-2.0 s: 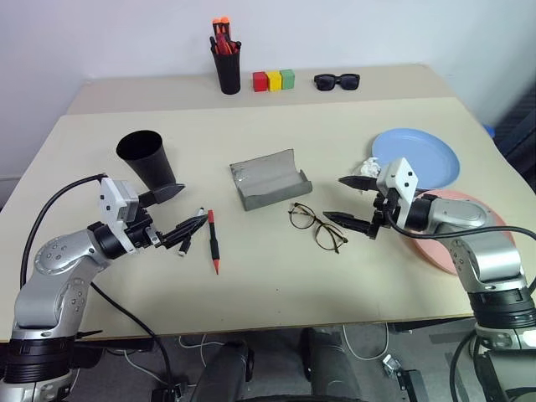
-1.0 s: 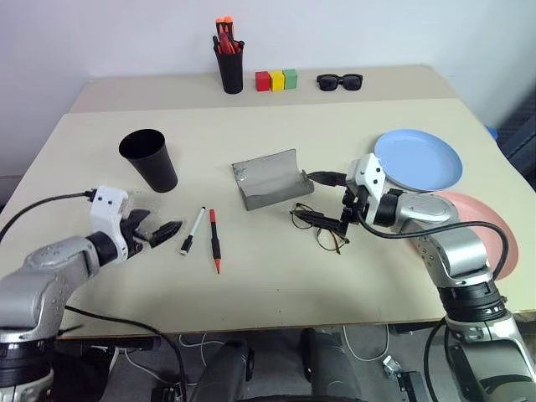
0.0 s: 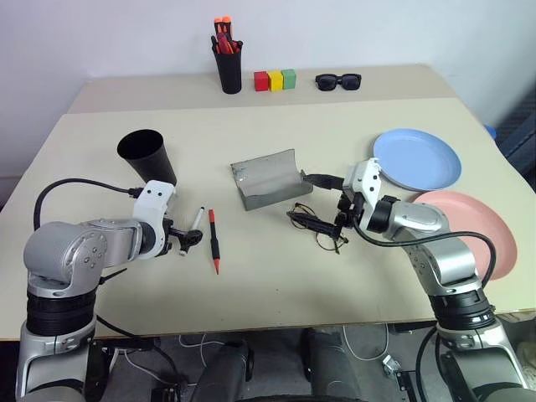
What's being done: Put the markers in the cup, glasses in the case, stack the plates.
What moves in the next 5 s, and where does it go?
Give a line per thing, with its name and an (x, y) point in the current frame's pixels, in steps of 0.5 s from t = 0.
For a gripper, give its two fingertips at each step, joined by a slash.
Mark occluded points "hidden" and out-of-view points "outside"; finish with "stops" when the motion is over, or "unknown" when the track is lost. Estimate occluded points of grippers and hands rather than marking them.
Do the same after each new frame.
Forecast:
white marker with black cap: (192, 231) (183, 229) (189, 189) (155, 94) (127, 114) (145, 151) hidden hidden hidden hidden hidden
red and black marker: (214, 241) (214, 241) (214, 241) (214, 241) (214, 241) (214, 241) (212, 241) (207, 243) (201, 244) (189, 215) (169, 182)
left gripper: (172, 229)/(202, 234) (179, 233)/(185, 234) (184, 196)/(189, 198) (153, 105)/(159, 107) (120, 112)/(133, 113) (121, 127)/(161, 129) (171, 174)/(208, 177) (186, 196)/(209, 198) (201, 217)/(209, 219) (184, 184)/(194, 186) (150, 137)/(168, 140)
right gripper: (302, 178)/(286, 213) (303, 177)/(287, 213) (302, 173)/(287, 209) (302, 169)/(287, 204) (301, 166)/(286, 203) stops

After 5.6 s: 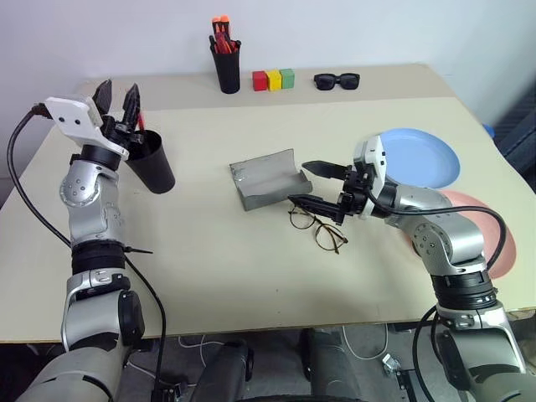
red and black marker: (146, 142) hidden (151, 153) stops
gray glasses case: (270, 180) (270, 180) (270, 180) (264, 185) (251, 199) (244, 219) stops
round-framed eyeglasses: (318, 227) (318, 227) (318, 227) (320, 230) (325, 235) (325, 235) (325, 235) (325, 235) (314, 217) (296, 193) (262, 199)
left gripper: (110, 80)/(136, 84) (145, 72)/(188, 91) (266, 173)/(282, 199) (267, 196)/(281, 216) (251, 212)/(256, 219) (237, 229)/(240, 243) (238, 209)/(237, 245) (204, 209)/(212, 245) (200, 203)/(210, 239) (193, 199)/(205, 234) (184, 199)/(199, 232)
right gripper: (301, 164)/(287, 197) (313, 137)/(295, 170) (317, 132)/(296, 164) (319, 132)/(297, 164) (319, 133)/(296, 165) (318, 143)/(298, 175) (326, 182)/(310, 213) (339, 219)/(322, 242) (321, 206)/(314, 217) (301, 184)/(298, 189) (267, 191)/(263, 196)

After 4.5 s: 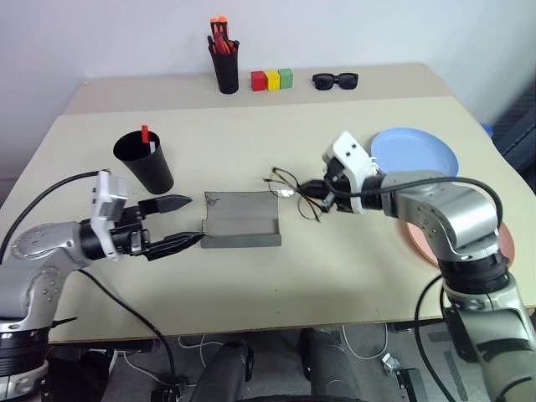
gray glasses case: (243, 219) (242, 220) (241, 221) (242, 221) (243, 220) (242, 226) (243, 235) (245, 244) stops
round-framed eyeglasses: (296, 193) (262, 199) (245, 222) (243, 229) (244, 229) (244, 235) hidden hidden hidden hidden hidden
left gripper: (193, 199)/(205, 234) (184, 199)/(199, 232) (186, 197)/(203, 230) (191, 180)/(206, 201) (211, 174)/(218, 181) (220, 188)/(225, 192) (221, 191)/(227, 200) (223, 184)/(232, 200) (223, 182)/(233, 211) (231, 182)/(236, 215) (237, 181)/(241, 216)
right gripper: (301, 184)/(298, 189) (267, 191)/(263, 196) (250, 214)/(246, 219) (254, 180)/(241, 202) (270, 155)/(252, 182) (279, 154)/(260, 182) (290, 151)/(270, 177) (309, 145)/(287, 170) (378, 171)/(351, 189) (432, 217)/(406, 230) (429, 236)/(416, 248)

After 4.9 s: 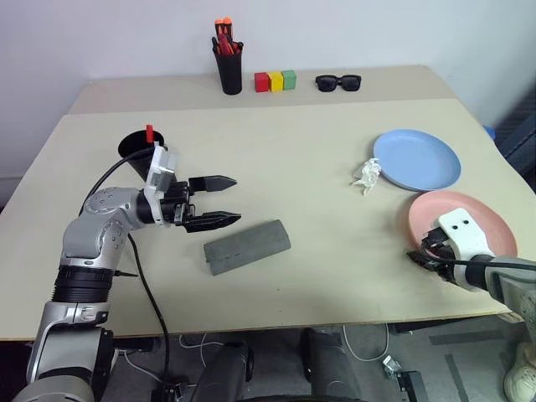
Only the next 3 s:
pink plate: (461, 234) (488, 224) (451, 146) (418, 149) (412, 150) stops
crumpled white tissue: (366, 174) (366, 174) (366, 174) (366, 174) (366, 174) (360, 170) (397, 158)
left gripper: (237, 182)/(241, 216) (235, 179)/(240, 214) (234, 176)/(241, 209) (228, 177)/(238, 211) (228, 176)/(239, 210) (223, 177)/(235, 210) (223, 177)/(236, 210)
right gripper: (422, 240)/(407, 253) (456, 217)/(451, 228) (416, 158)/(413, 167) (404, 132)/(379, 148) (376, 157)/(349, 174) (360, 168)/(349, 175) (390, 147)/(380, 155)

